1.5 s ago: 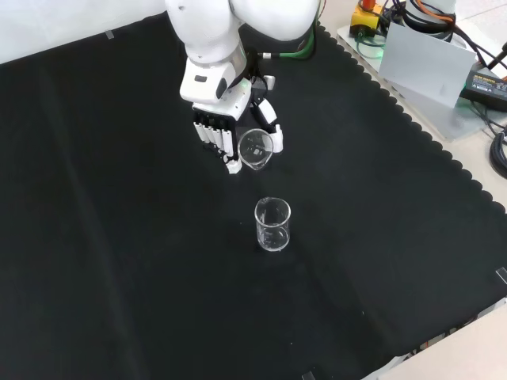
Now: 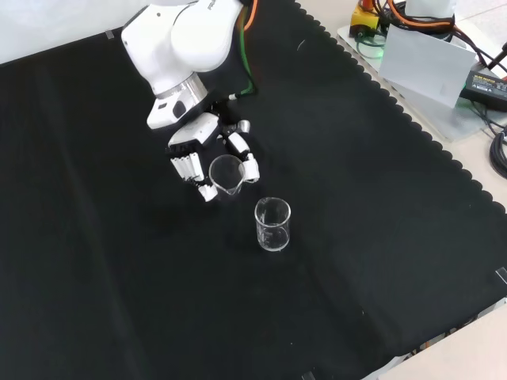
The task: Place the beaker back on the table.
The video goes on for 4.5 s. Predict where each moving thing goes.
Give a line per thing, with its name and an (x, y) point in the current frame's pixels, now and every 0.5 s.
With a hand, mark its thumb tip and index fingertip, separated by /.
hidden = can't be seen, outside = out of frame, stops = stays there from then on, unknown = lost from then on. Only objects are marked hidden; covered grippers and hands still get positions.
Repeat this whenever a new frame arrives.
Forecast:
clear glass beaker: (228, 179) (224, 186) (220, 192) (223, 198) (225, 203) (226, 205) (223, 207) stops
white five-fingered robot hand: (251, 180)/(212, 198) (248, 187)/(207, 203) (244, 195)/(203, 209) (246, 200)/(205, 214) (248, 205)/(207, 220) (249, 205)/(209, 220) (245, 202)/(204, 218) (245, 193)/(198, 209) (248, 181)/(196, 197) (253, 170)/(198, 182)

